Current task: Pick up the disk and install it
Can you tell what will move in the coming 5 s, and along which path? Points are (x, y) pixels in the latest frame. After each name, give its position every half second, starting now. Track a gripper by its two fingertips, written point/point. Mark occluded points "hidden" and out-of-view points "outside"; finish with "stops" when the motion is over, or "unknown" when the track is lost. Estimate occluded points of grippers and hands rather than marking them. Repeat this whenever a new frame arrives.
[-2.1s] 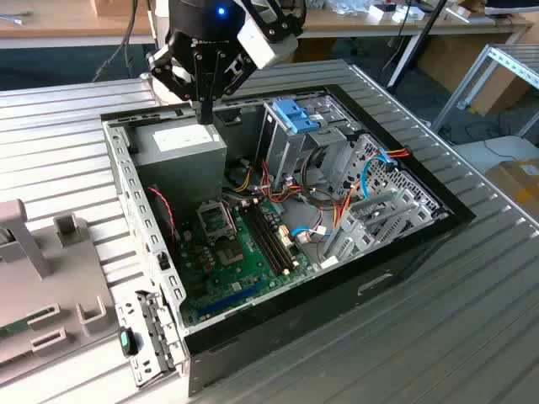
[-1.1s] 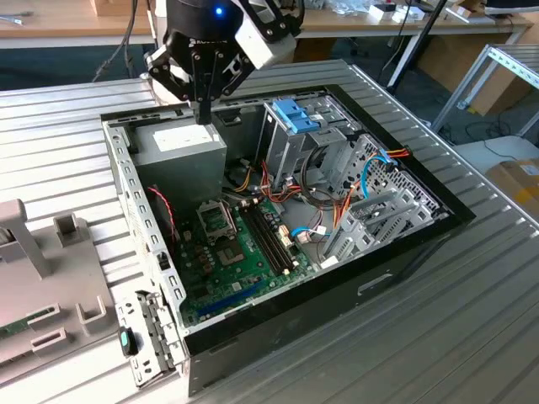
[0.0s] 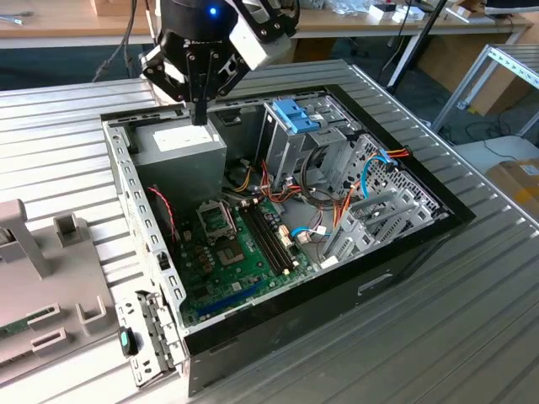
gripper: (199, 123)/(198, 123) (194, 124)/(194, 124) (190, 125)/(189, 125) (182, 126)/(182, 126) (173, 128)/(173, 128) (163, 130)/(162, 130) (155, 131)/(155, 131) (142, 133)/(141, 133) (129, 136)/(129, 136) (124, 137)/(124, 137) (118, 138)/(118, 138)

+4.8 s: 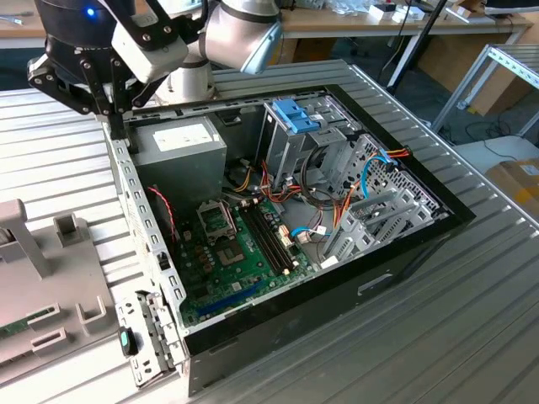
gripper: (120, 137)/(119, 137) (114, 138)/(114, 138) (111, 139)/(110, 139) (110, 139)/(109, 139) (108, 139)/(108, 140) (108, 140)/(107, 140) (105, 140)/(104, 140) (102, 141)/(101, 141) (102, 141)/(101, 141) (98, 141)/(97, 141) (93, 142)/(92, 142)

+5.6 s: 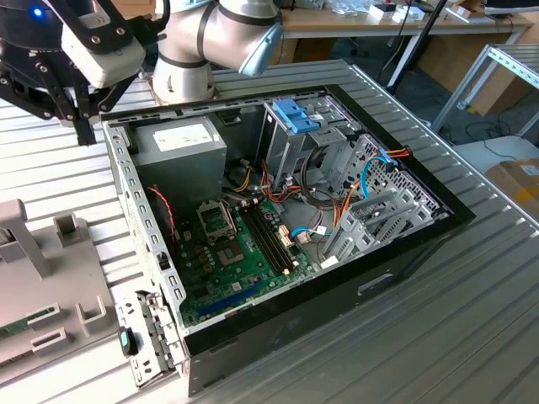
gripper: (89, 143)/(88, 143) (85, 144)/(85, 144) (81, 144)/(81, 144) (76, 145)/(76, 145) (69, 147)/(68, 147) (63, 148)/(62, 148) (52, 150)/(52, 150) (37, 152)/(37, 153) (25, 155)/(25, 155) (14, 157)/(13, 157) (3, 159)/(3, 159)

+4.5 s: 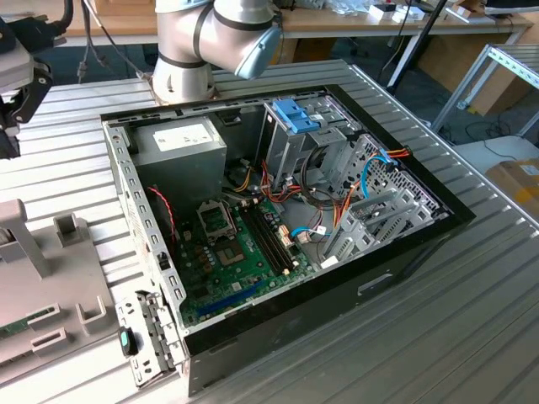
gripper: (14, 157)/(13, 157) (3, 159)/(3, 159) outside outside outside outside outside outside outside outside outside

